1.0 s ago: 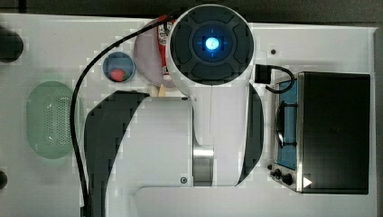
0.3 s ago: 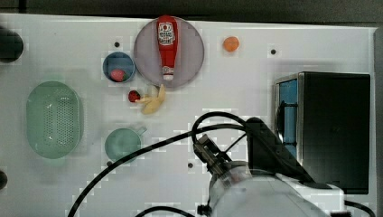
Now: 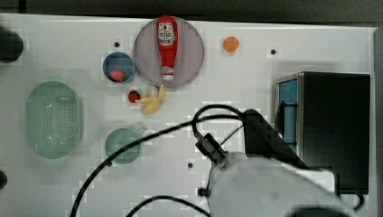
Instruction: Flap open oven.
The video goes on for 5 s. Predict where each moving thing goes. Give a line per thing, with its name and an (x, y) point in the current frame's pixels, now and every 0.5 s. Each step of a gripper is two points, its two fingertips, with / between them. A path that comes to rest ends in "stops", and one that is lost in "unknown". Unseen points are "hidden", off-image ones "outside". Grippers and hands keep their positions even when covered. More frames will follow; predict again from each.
blue oven door with black handle: (287, 124) (287, 124) (287, 124) (287, 124) (287, 124) (287, 124) (287, 124) (277, 124) (261, 123) (253, 122) (253, 122)
gripper: (232, 173)/(215, 153) (238, 166)/(227, 155) (278, 145)/(267, 139) (311, 128)/(300, 126) (303, 128)/(292, 127) (295, 131)/(285, 130) (295, 128)/(285, 128) (280, 124)/(271, 124) (243, 122)/(236, 123) (230, 126)/(225, 127) (229, 123)/(224, 124)

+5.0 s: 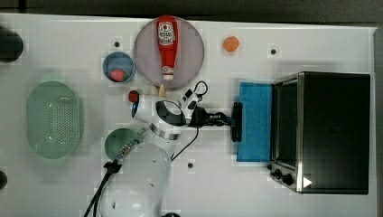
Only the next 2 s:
gripper: (229, 122)/(224, 123) (213, 108)/(207, 106) (206, 93)/(198, 88) (217, 93)/(209, 85) (209, 109)/(200, 99)

